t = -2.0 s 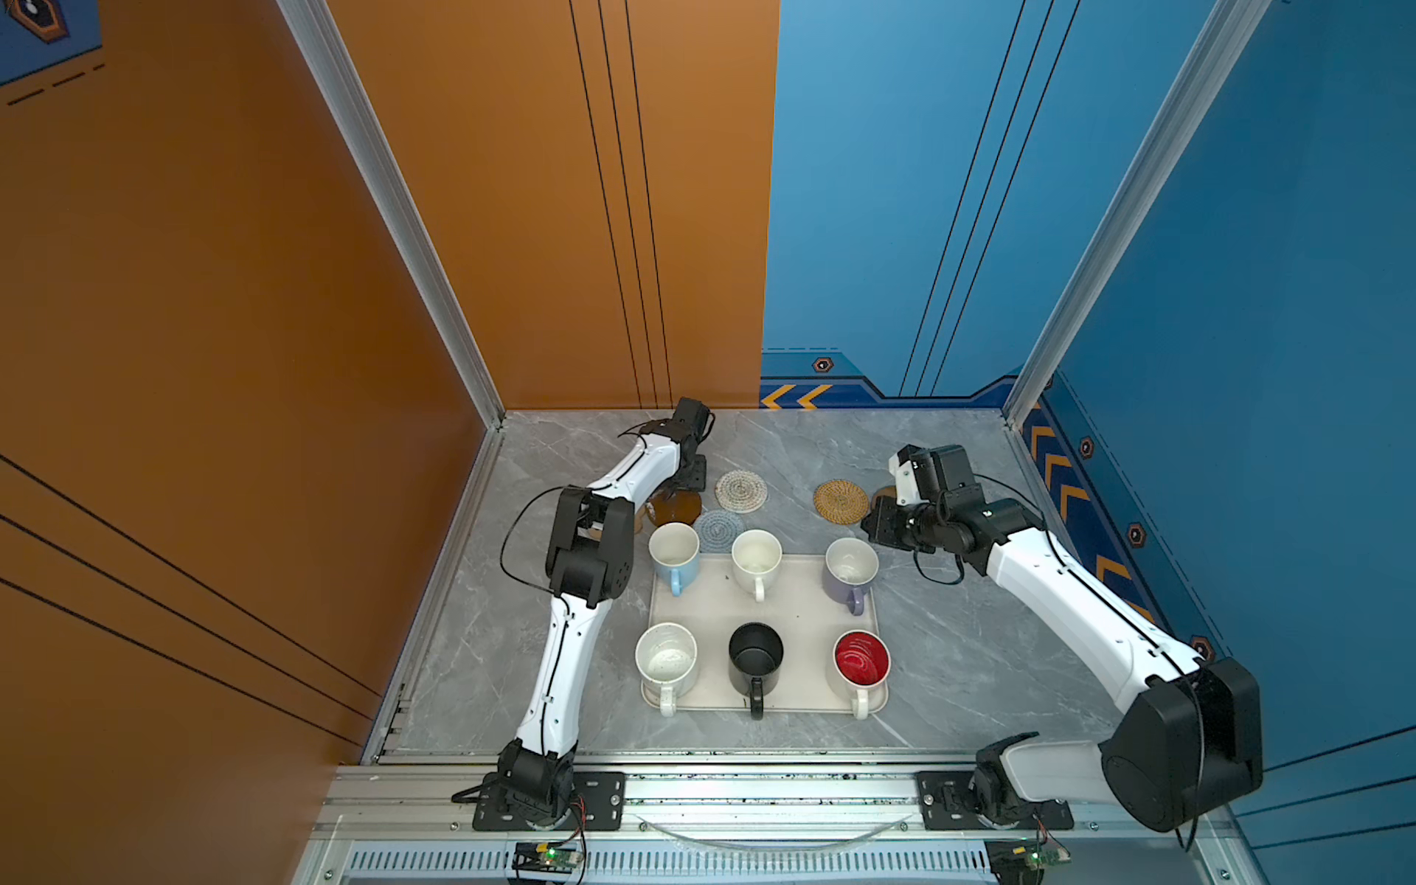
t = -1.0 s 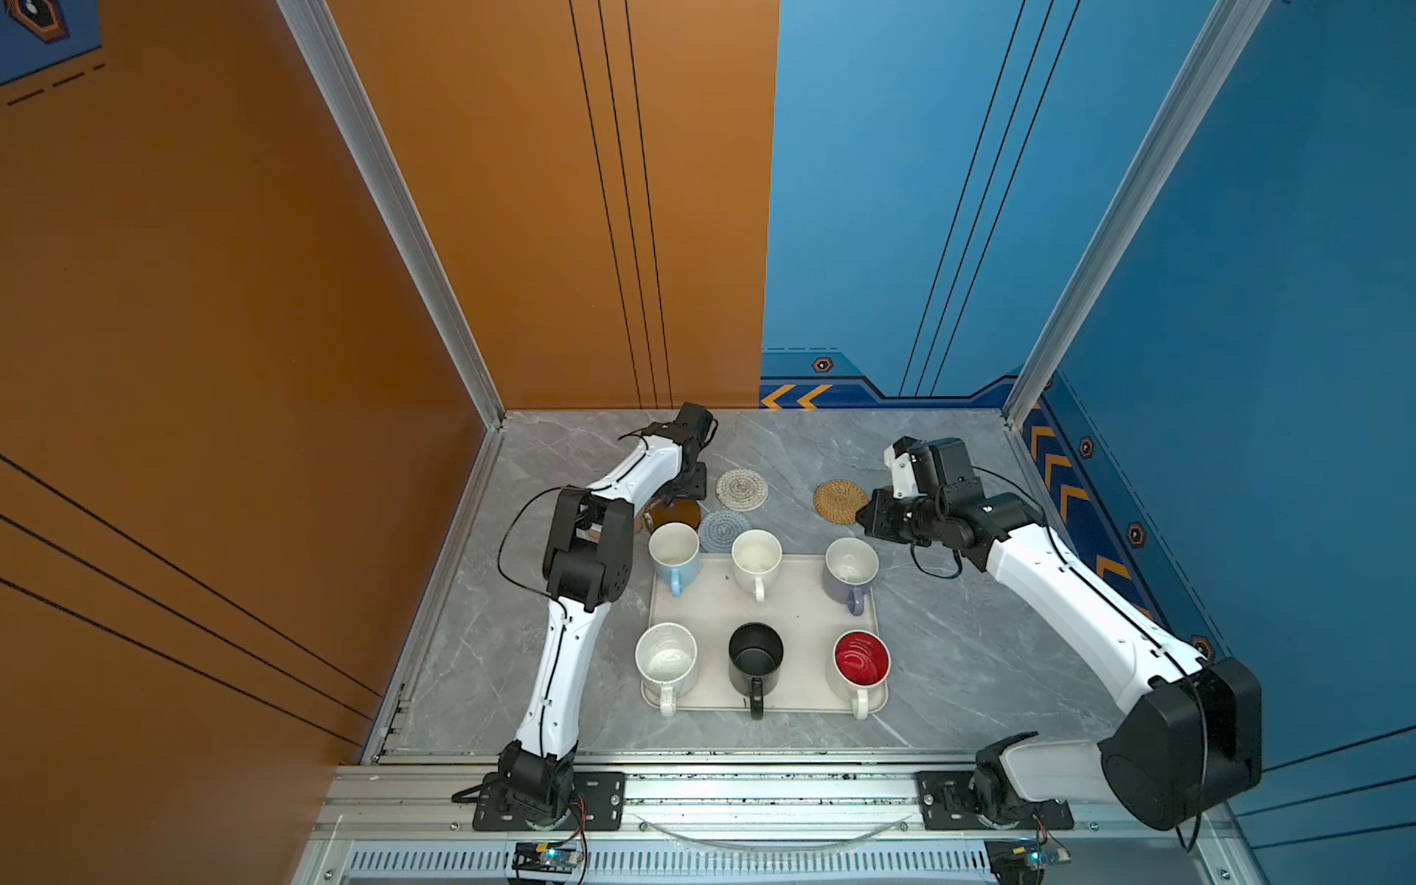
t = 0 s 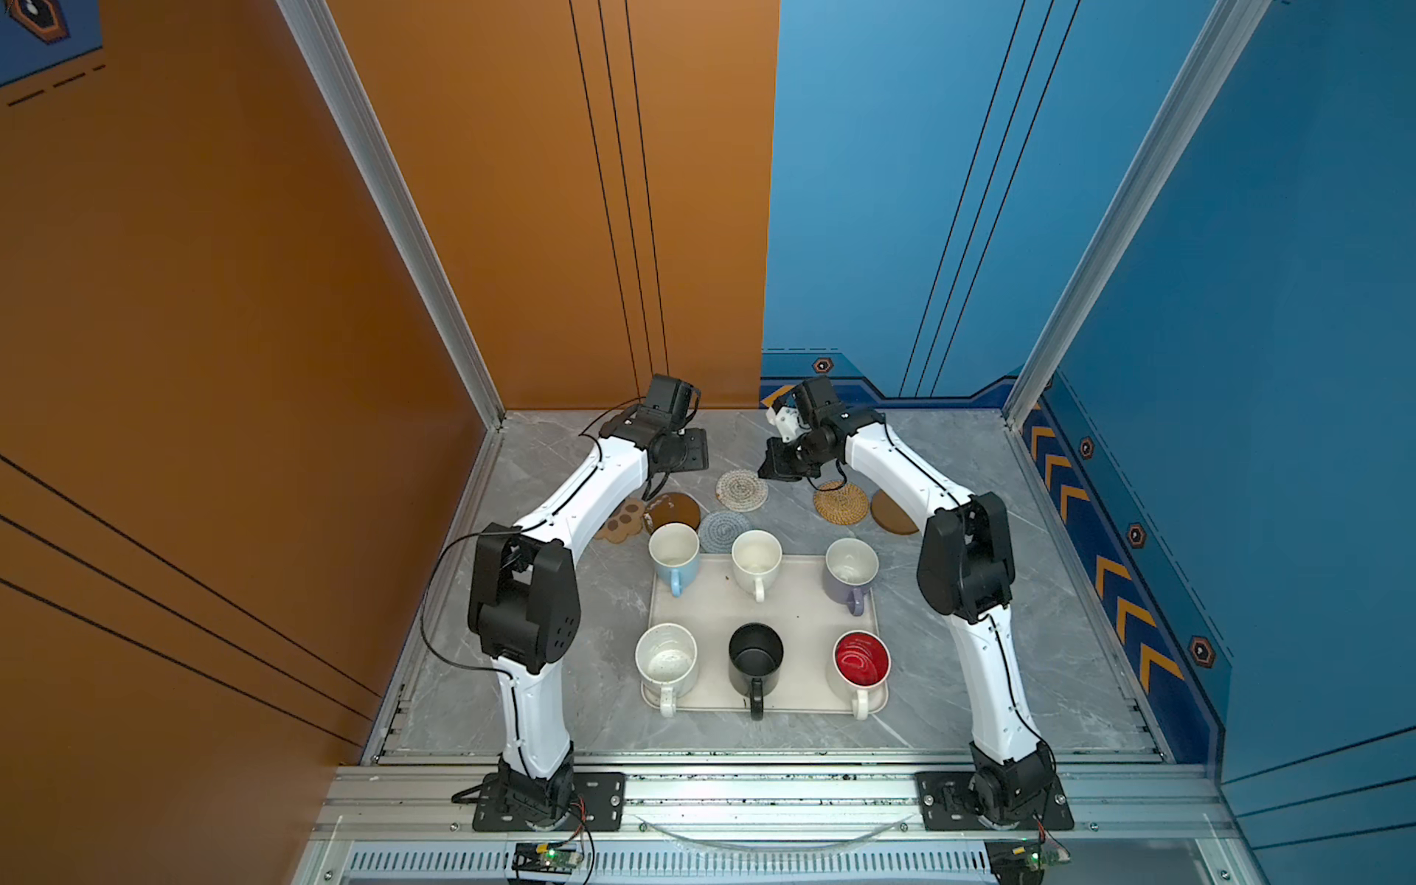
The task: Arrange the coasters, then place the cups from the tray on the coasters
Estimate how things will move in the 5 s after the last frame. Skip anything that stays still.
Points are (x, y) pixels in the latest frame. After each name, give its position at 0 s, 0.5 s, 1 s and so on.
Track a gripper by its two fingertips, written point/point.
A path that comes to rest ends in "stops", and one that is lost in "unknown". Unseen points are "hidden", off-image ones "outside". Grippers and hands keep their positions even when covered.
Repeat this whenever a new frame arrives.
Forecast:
white patterned coaster: (741, 489) (741, 489) (741, 489) (749, 489) (771, 493) (788, 506) (795, 516) stops
robot's left gripper: (668, 455)/(703, 452) (681, 457)/(717, 455) (683, 464)/(719, 462) (687, 466)/(723, 466) (692, 470)/(728, 472) (713, 473)/(745, 477) (722, 482)/(749, 488) (730, 501)/(738, 503) (731, 518)/(733, 518) stops
robot's right gripper: (761, 473)/(761, 473) (740, 495)/(741, 495) (747, 501)/(748, 501) (763, 498)/(764, 498) (791, 501)/(792, 501) (806, 514)/(807, 514) (821, 516)/(821, 516) stops

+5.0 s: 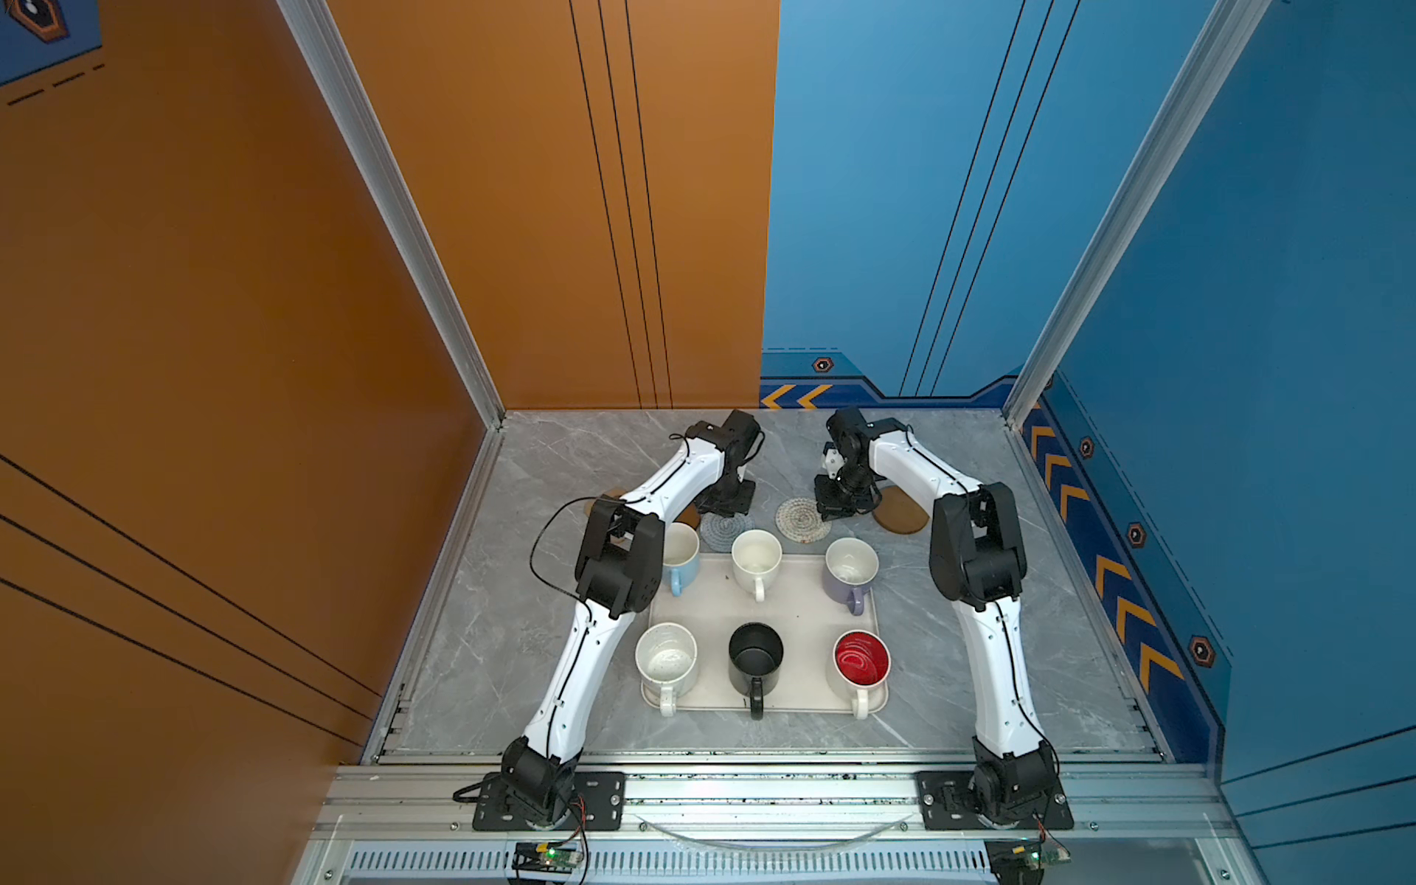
robot's left gripper: (727, 513)/(731, 514) (726, 506)/(730, 507) (728, 503)/(731, 503) (726, 502)/(733, 503) (726, 495)/(735, 496) (731, 470)/(741, 471) stops
robot's right gripper: (826, 518)/(826, 518) (826, 521)/(827, 521) (819, 525)/(821, 525) (819, 524)/(820, 524) (827, 500)/(828, 500) (843, 471)/(844, 471) (842, 488)/(843, 488) (848, 498)/(849, 498) (856, 509)/(856, 509) stops

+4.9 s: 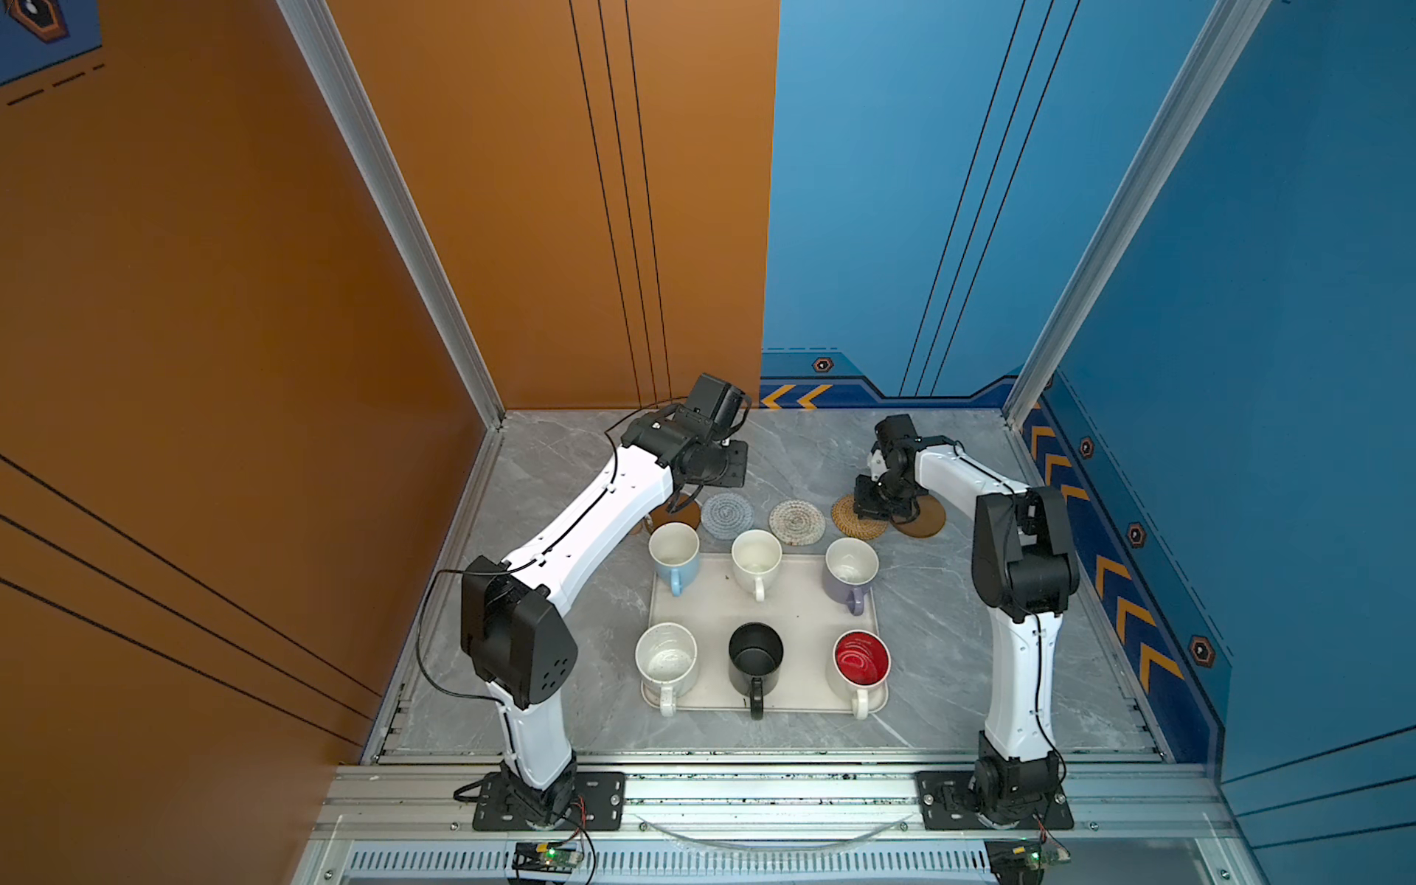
robot's left gripper: (721, 466)/(733, 467) (717, 460)/(731, 461) (726, 462)/(744, 464) (735, 460)/(756, 463) (742, 455)/(762, 458) (741, 458)/(761, 461) (729, 463)/(751, 467) (693, 486)/(732, 493) (673, 514)/(721, 524) (683, 527)/(732, 538) (704, 538)/(756, 551)
robot's right gripper: (862, 516)/(863, 516) (863, 502)/(865, 502) (892, 461)/(893, 461) (895, 473)/(896, 473) (903, 485)/(904, 486) (912, 496)/(913, 496) (920, 483)/(921, 483) (888, 465)/(911, 469) (875, 542)/(917, 542) (858, 576)/(900, 574) (857, 589)/(891, 587)

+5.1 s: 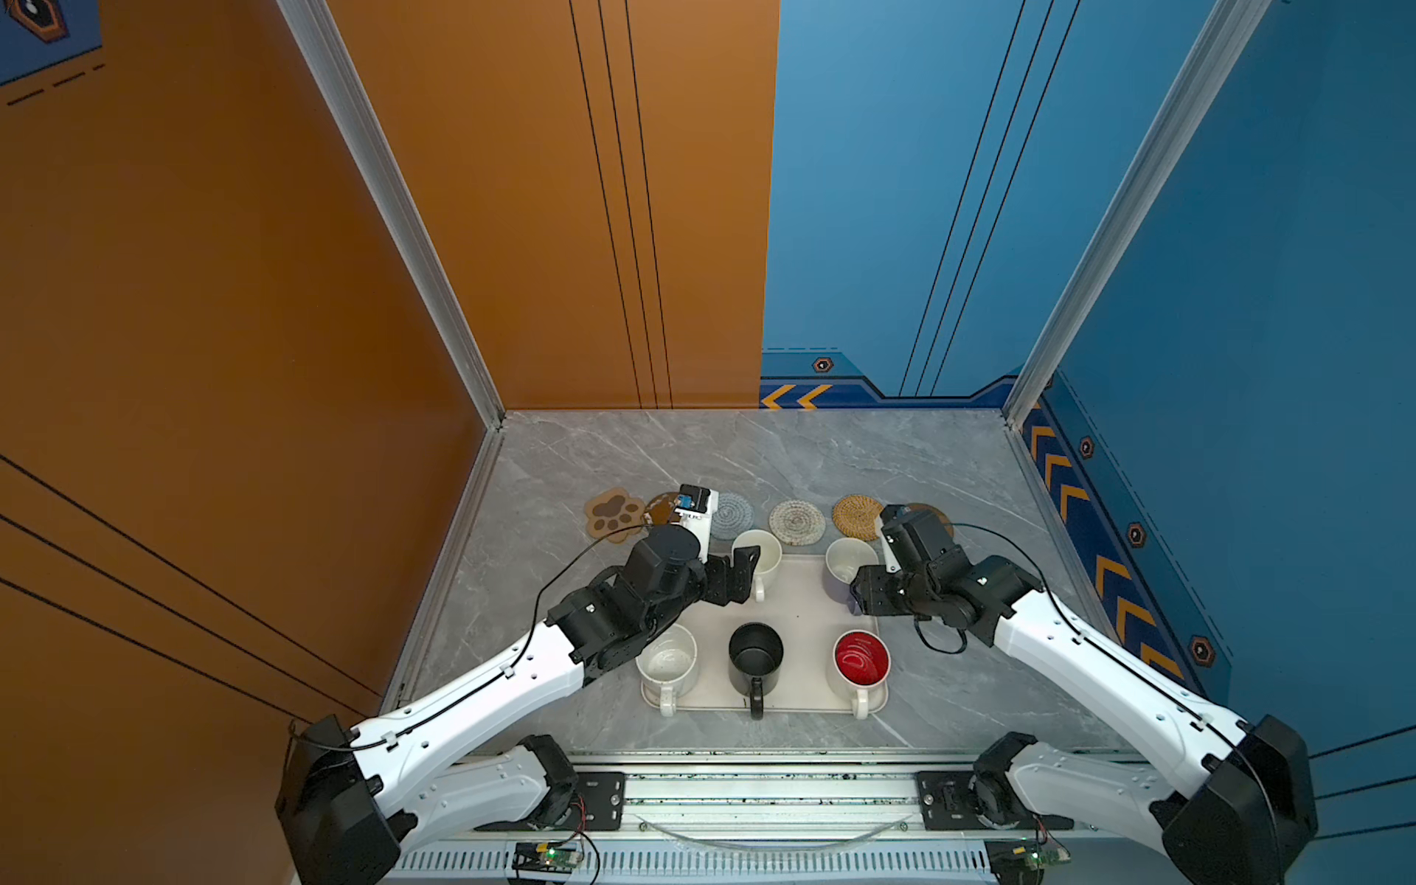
lavender mug: (850, 571) (850, 571) (850, 571) (850, 570) (850, 569) (850, 567) (852, 565) (865, 549) (909, 517) (926, 516) (932, 519)
robot's right gripper: (854, 589)/(886, 588) (853, 595)/(884, 595) (851, 599)/(874, 599) (854, 600)/(872, 601) (853, 597)/(874, 598) (855, 596)/(868, 596) (856, 595)/(862, 595) (868, 580)/(874, 580) (905, 552)/(912, 553) (924, 545)/(930, 546) (927, 542)/(933, 543)

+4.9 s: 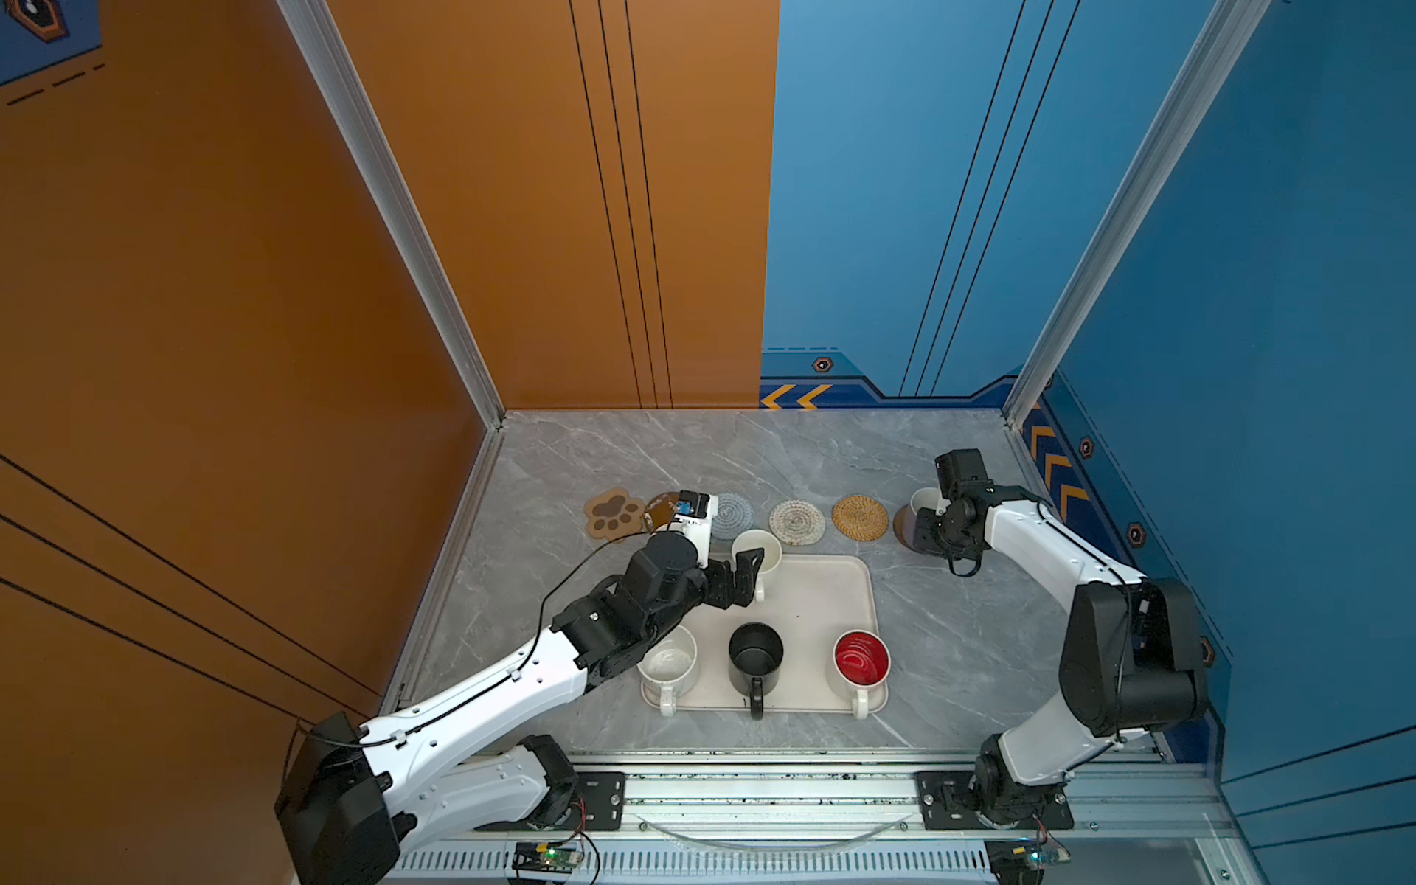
robot's left gripper: (709, 540)/(763, 554) (710, 541)/(764, 555) (710, 541)/(764, 555) (710, 541)/(764, 555) (710, 541)/(764, 555) (710, 541)/(764, 555) (708, 543)/(761, 557) (665, 547)/(722, 557) (662, 557)/(711, 565) (653, 569)/(693, 572) (661, 579)/(693, 580)
robot's right gripper: (928, 544)/(933, 545) (931, 538)/(937, 540) (931, 537)/(937, 538) (931, 535)/(937, 536) (930, 535)/(936, 537) (924, 533)/(939, 536) (918, 527)/(951, 534) (927, 514)/(968, 524) (946, 493)/(986, 505) (939, 502)/(977, 514) (935, 501)/(970, 513)

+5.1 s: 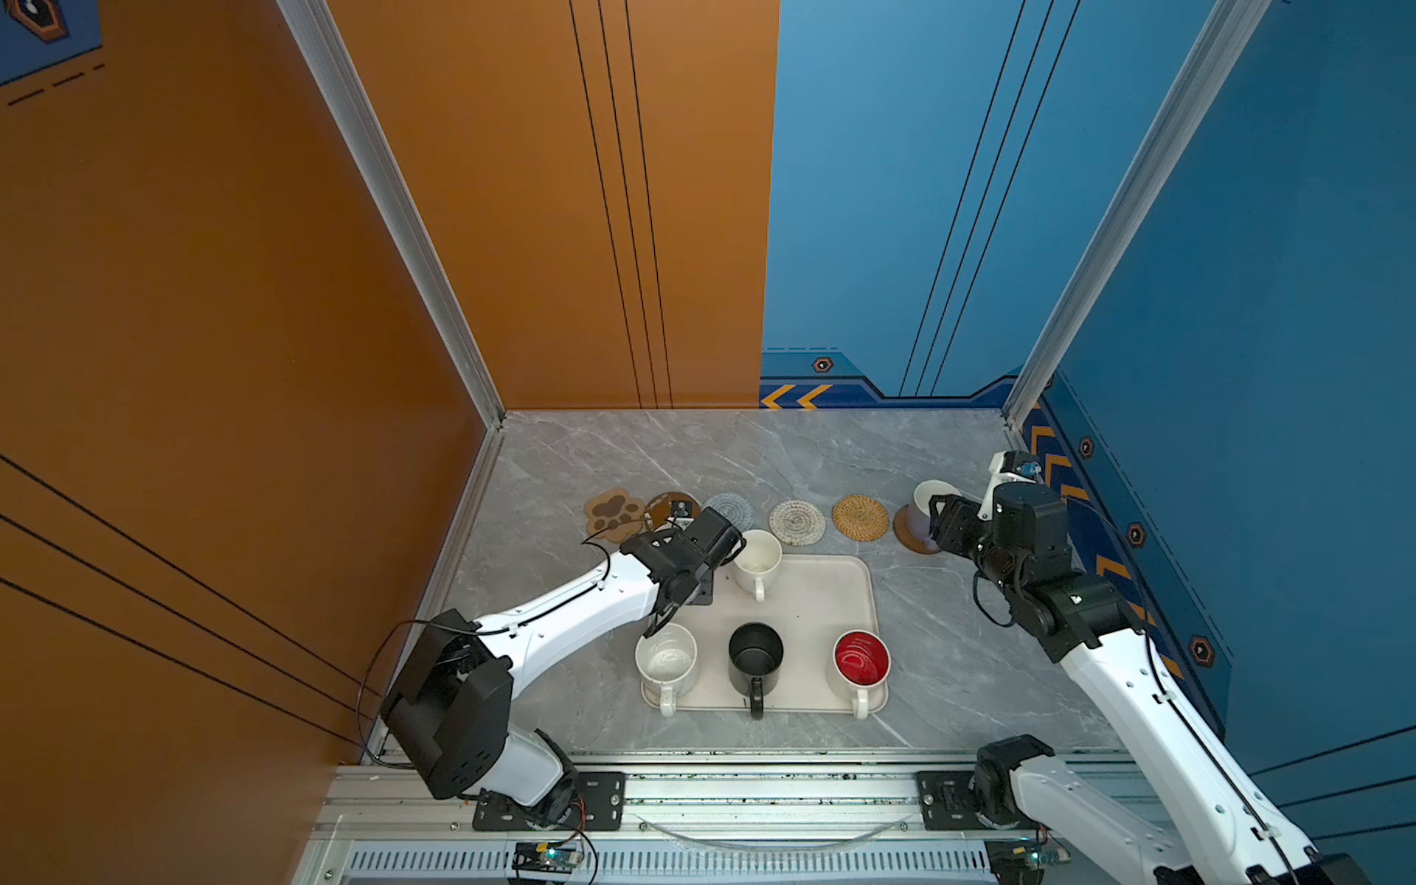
robot's left gripper: (662, 579)/(693, 580) (669, 582)/(693, 583) (668, 588)/(689, 588) (668, 581)/(690, 581) (671, 580)/(686, 580) (673, 582)/(680, 581) (667, 572)/(674, 572) (644, 559)/(652, 558) (619, 539)/(626, 537) (615, 534)/(621, 533) (621, 518)/(627, 516)

